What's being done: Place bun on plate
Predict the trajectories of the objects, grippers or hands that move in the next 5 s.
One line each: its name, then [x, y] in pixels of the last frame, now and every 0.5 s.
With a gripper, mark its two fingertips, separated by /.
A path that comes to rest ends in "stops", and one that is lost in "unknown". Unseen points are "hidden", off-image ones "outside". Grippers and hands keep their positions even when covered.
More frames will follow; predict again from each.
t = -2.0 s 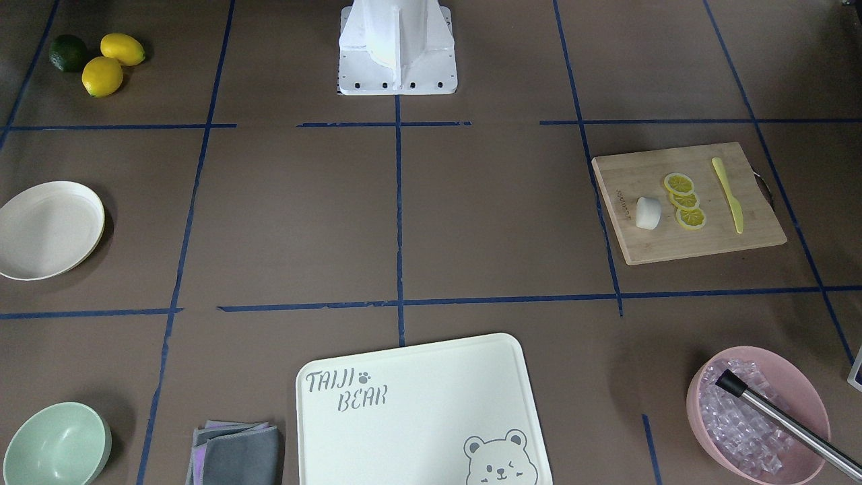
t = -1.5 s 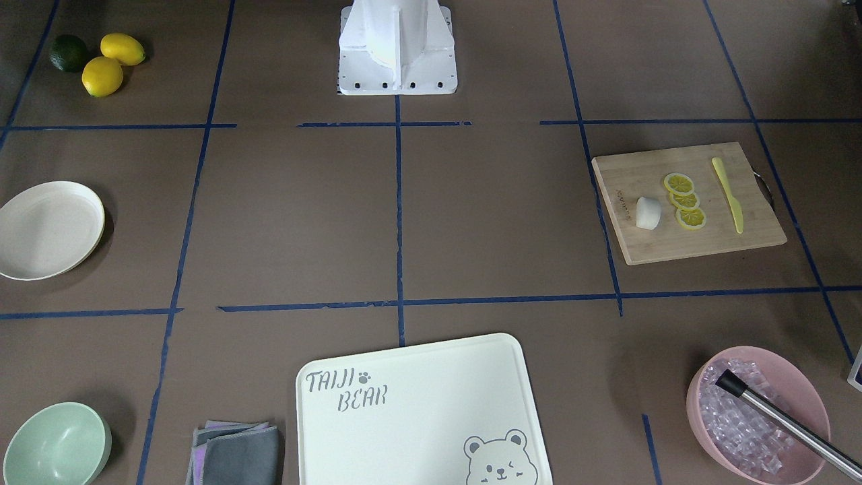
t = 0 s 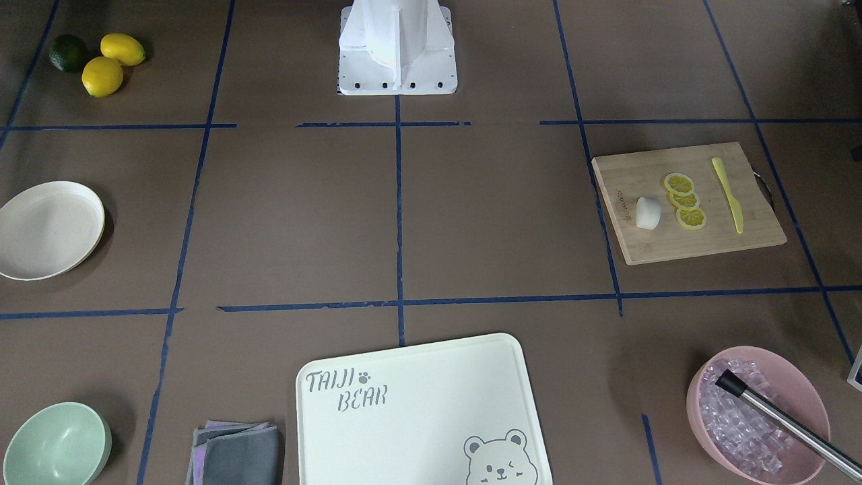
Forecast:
round cream plate: [49, 230] [49, 230] [49, 230] [49, 230] [62, 227] [91, 220] [150, 213] [285, 205] [404, 198] stops
robot's left gripper: outside/[836, 158] outside/[834, 154] outside/[834, 154] outside/[834, 153] outside/[833, 152] outside/[832, 152] outside/[832, 151] outside/[831, 151] outside/[826, 151] [826, 168]/[784, 164] [725, 193]/[683, 189]
robot's right gripper: outside outside [9, 227]/outside [22, 226]/outside [18, 227]/outside [25, 224]/[22, 224] [141, 209]/[139, 210] [296, 196]/[294, 196] [357, 191]/[355, 191] [363, 191]/[354, 191] [314, 181]/[273, 176]

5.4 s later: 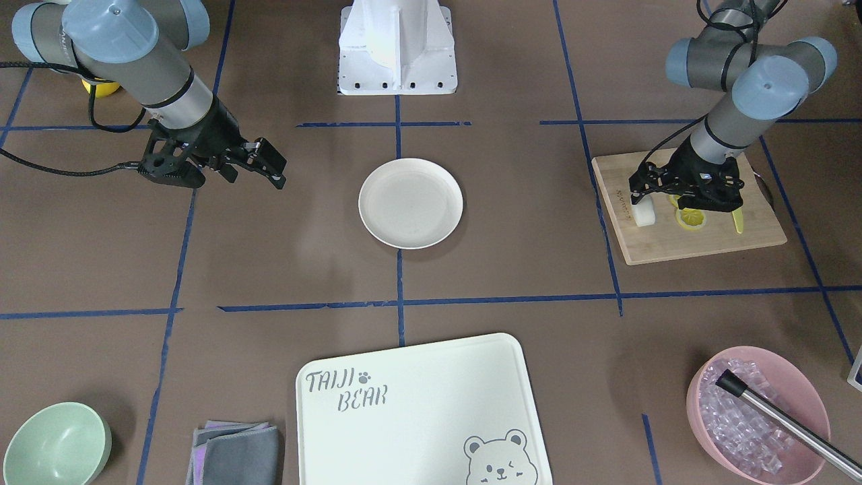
small white bun: [648, 213] [648, 213] [648, 213] [651, 213] [619, 206] [548, 190] [477, 175] [441, 179] [416, 189] [399, 196] [399, 196]
robot's left gripper: [668, 205]/[626, 201] [650, 204]/[610, 199] [658, 210]/[618, 207] [657, 213]/[624, 211] [644, 213]/[628, 212] [605, 207]/[591, 205] [484, 178]/[469, 178] [425, 191]/[409, 191] [411, 200]/[395, 200] [410, 199]/[386, 199] [430, 190]/[385, 188]
robot's right gripper: [281, 185]/[237, 179] [277, 185]/[232, 179] [275, 186]/[231, 180] [274, 187]/[230, 180] [262, 191]/[218, 184] [177, 197]/[131, 189] [89, 195]/[37, 191] [77, 197]/[25, 193] stops

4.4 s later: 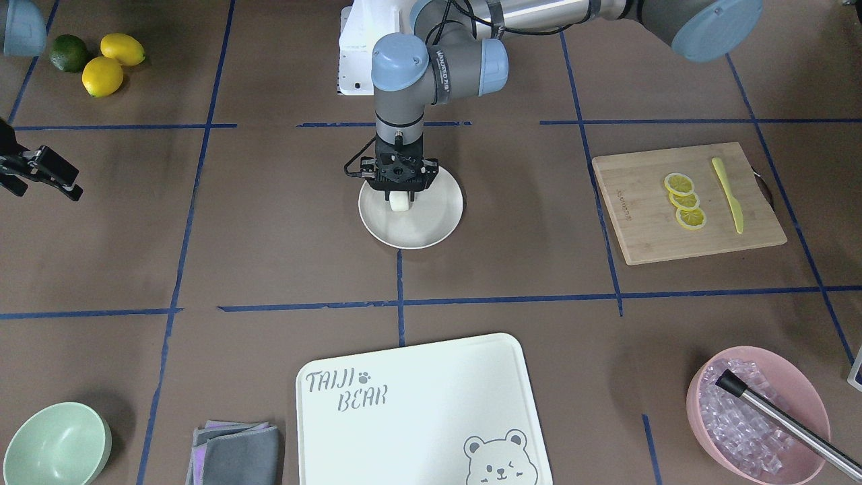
robot's left gripper: [407, 200]/[389, 199] [420, 194]/[377, 193] [486, 174]/[438, 170] [609, 166]/[561, 156] [789, 171]/[742, 153] outside/[835, 160] outside/[848, 151] outside/[849, 150] outside/[843, 142] outside/[840, 136] outside/[840, 134]
robot's right gripper: [77, 196]/[26, 192] [76, 198]/[25, 193] [50, 198]/outside outside outside outside stops

